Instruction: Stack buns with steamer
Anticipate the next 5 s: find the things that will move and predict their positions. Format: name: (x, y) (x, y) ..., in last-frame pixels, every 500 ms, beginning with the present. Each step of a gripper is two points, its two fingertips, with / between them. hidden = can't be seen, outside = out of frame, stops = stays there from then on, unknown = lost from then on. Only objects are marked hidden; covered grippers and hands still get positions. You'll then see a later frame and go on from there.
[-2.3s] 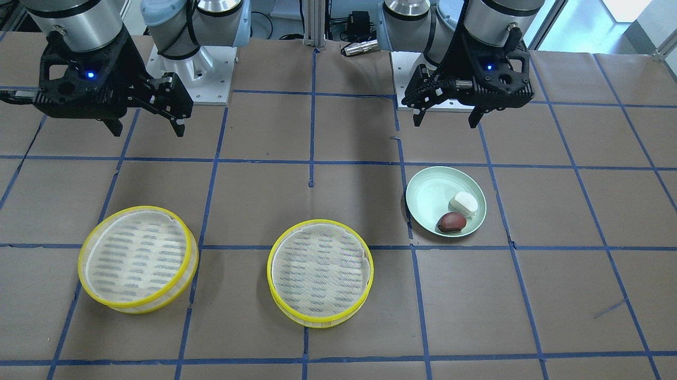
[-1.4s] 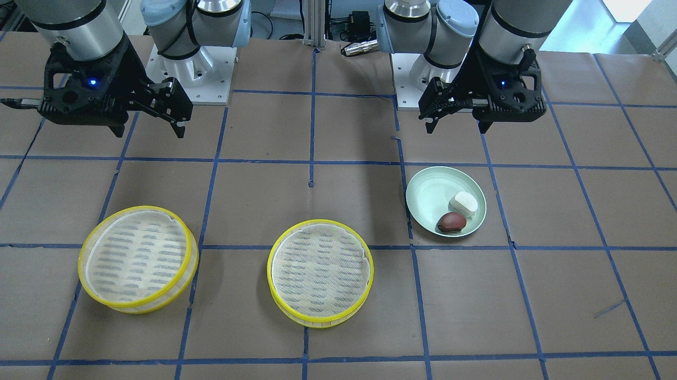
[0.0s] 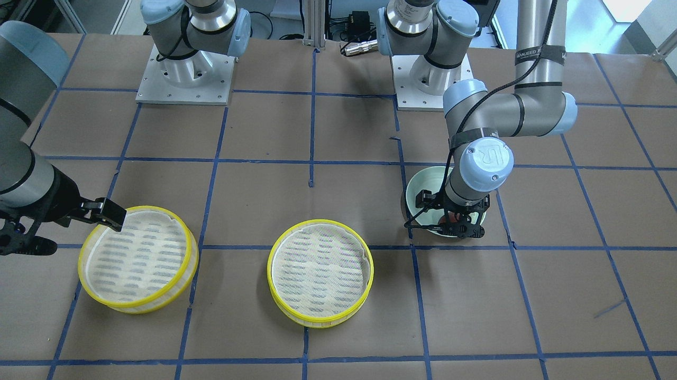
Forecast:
yellow-rimmed steamer tray: (137, 260) (137, 260) (137, 260) (137, 260) (137, 260) (134, 260) (133, 260) (137, 260) (170, 261) (225, 260) (280, 260)
brown bun: (452, 222) (452, 222) (452, 222) hidden hidden hidden (360, 257) (318, 282) hidden hidden hidden
robot's left gripper: (463, 210)/(427, 208) (467, 215)/(434, 213) (465, 221)/(438, 219) (460, 222)/(443, 221) (453, 208)/(448, 208) (425, 207)/(421, 208) (353, 255)/(349, 256) (353, 254)/(321, 262) (365, 243)/(324, 249) (414, 225)/(373, 227) (459, 201)/(422, 202)
robot's right gripper: (121, 226)/(73, 222) (106, 238)/(60, 234) (113, 238)/(69, 234) (115, 243)/(75, 240) (102, 252)/(73, 251) (91, 253)/(87, 253) (80, 258)/(76, 258) (77, 257)/(73, 257) (100, 252)/(96, 252) (160, 241)/(155, 241) (231, 236)/(228, 235)

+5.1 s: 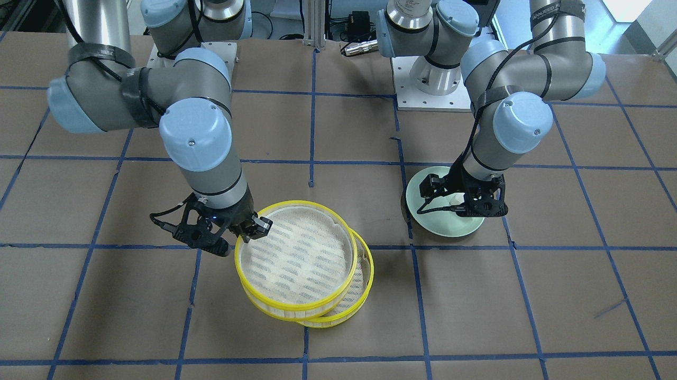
yellow-rimmed steamer tray: (296, 260) (310, 261) (316, 262) stops
white bun: hidden hidden hidden hidden (459, 208) (450, 207) (423, 213) (385, 228) (348, 243) (322, 267) (306, 286)
robot's left gripper: (463, 200)/(427, 200) (482, 196)/(448, 196) (481, 200)/(447, 198) (470, 203)/(447, 201) (460, 202)/(456, 201) (448, 199)/(445, 199) (427, 202)/(424, 202) (374, 217)/(371, 218) (348, 239)/(342, 240) (359, 231)/(330, 237) (396, 176)/(353, 179)
robot's right gripper: (245, 237)/(241, 235) (263, 238)/(260, 236) (273, 237)/(270, 235) (274, 237)/(271, 235) (275, 239)/(272, 237) (275, 240)/(272, 238) (276, 240)/(272, 238) (276, 236)/(243, 226) (217, 189)/(169, 183) (190, 125)/(135, 127) (189, 111)/(132, 114)

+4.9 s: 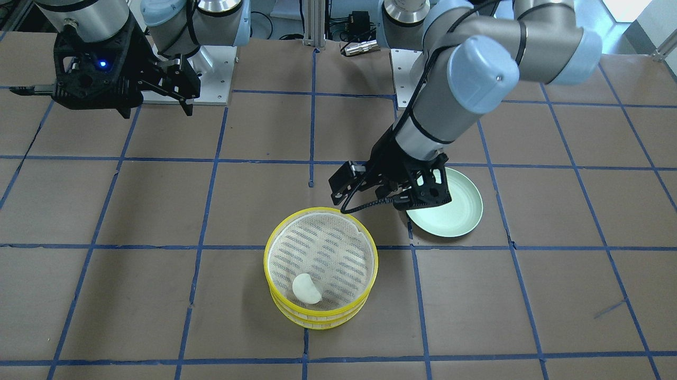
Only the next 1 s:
robot's left gripper: (377, 197)/(337, 202) (452, 139)/(405, 141) (467, 124)/(419, 126)

